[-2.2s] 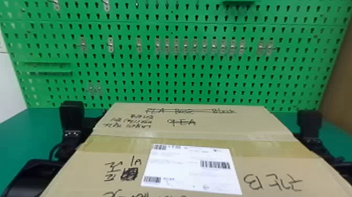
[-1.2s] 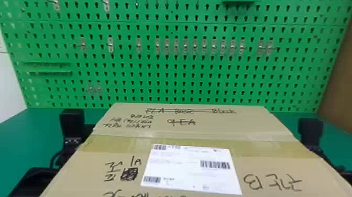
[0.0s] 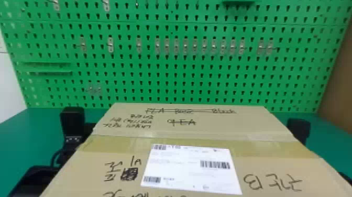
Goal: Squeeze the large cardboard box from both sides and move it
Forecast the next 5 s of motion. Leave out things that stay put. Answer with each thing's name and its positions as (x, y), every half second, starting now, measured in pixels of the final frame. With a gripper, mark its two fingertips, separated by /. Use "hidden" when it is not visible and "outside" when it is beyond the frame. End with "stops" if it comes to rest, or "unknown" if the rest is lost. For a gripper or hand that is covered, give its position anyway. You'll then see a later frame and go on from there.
left gripper: (106, 120)/(105, 139) (109, 122)/(108, 141) (112, 124)/(110, 142) (113, 124)/(112, 143) (114, 125)/(113, 144) (113, 125)/(112, 144) (113, 125)/(112, 144) (113, 124)/(112, 143) (112, 118)/(111, 138) stops
right gripper: (264, 140)/(264, 157) (261, 140)/(261, 156) (257, 140)/(257, 156) (255, 140)/(255, 156) (252, 140)/(252, 156) (250, 140)/(250, 157) (250, 140)/(250, 157) (249, 139)/(249, 155) (247, 132)/(247, 150) stops

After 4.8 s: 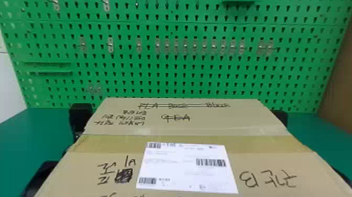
left gripper: (112, 117)/(111, 137) (112, 115)/(111, 135) (112, 106)/(111, 128) (111, 105)/(110, 126) (113, 113)/(112, 134) (115, 114)/(114, 135) stops
right gripper: (245, 131)/(245, 149) (245, 130)/(245, 147) (246, 121)/(246, 139) (245, 119)/(245, 138) (249, 128)/(249, 146) (248, 131)/(248, 148) stops

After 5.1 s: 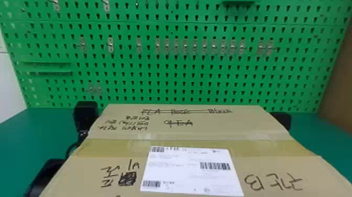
large cardboard box: (190, 161) (190, 159) (189, 156) (188, 157) (188, 157) (188, 154) (189, 152) (189, 149) (188, 146) (187, 143) (188, 140)
left gripper: (116, 113)/(115, 134) (117, 111)/(116, 132) (117, 105)/(115, 127) (117, 105)/(115, 127) (116, 105)/(115, 126) (116, 99)/(115, 121) (115, 93)/(114, 116) (114, 88)/(113, 112) (114, 84)/(113, 108) (113, 80)/(112, 104) (113, 76)/(112, 101)
right gripper: (249, 133)/(249, 150) (248, 129)/(248, 147) (247, 124)/(247, 143) (246, 124)/(246, 143) (245, 123)/(245, 142) (245, 118)/(245, 138) (244, 114)/(244, 133) (244, 109)/(244, 128) (245, 103)/(245, 124) (245, 98)/(245, 119) (246, 95)/(246, 116)

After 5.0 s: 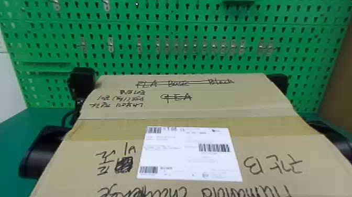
large cardboard box: (188, 140) (188, 138) (188, 139) (189, 148) (189, 154) (190, 156) (191, 158) stops
left gripper: (113, 76)/(112, 101) (113, 73)/(112, 98) (113, 75)/(112, 100) (115, 84)/(113, 107) (115, 90)/(114, 113) (117, 93)/(115, 116) (118, 97)/(116, 119) (116, 100)/(115, 122) (107, 101)/(106, 123) (100, 102)/(98, 124) (97, 103)/(95, 123)
right gripper: (246, 95)/(246, 116) (246, 92)/(246, 113) (246, 94)/(246, 115) (246, 104)/(246, 124) (244, 111)/(244, 131) (246, 115)/(246, 134) (247, 118)/(247, 137) (253, 122)/(253, 141) (262, 125)/(263, 143) (273, 126)/(273, 144) (277, 126)/(278, 145)

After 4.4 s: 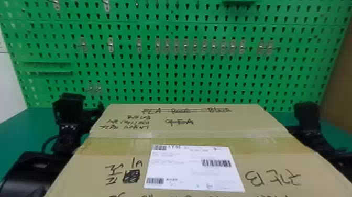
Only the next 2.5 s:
left gripper: (101, 102)/(99, 124) (98, 103)/(96, 123) (95, 103)/(93, 123) (92, 103)/(91, 122) stops
right gripper: (272, 125)/(272, 144) (276, 126)/(277, 145) (281, 127)/(281, 146) (285, 128)/(285, 146) stops

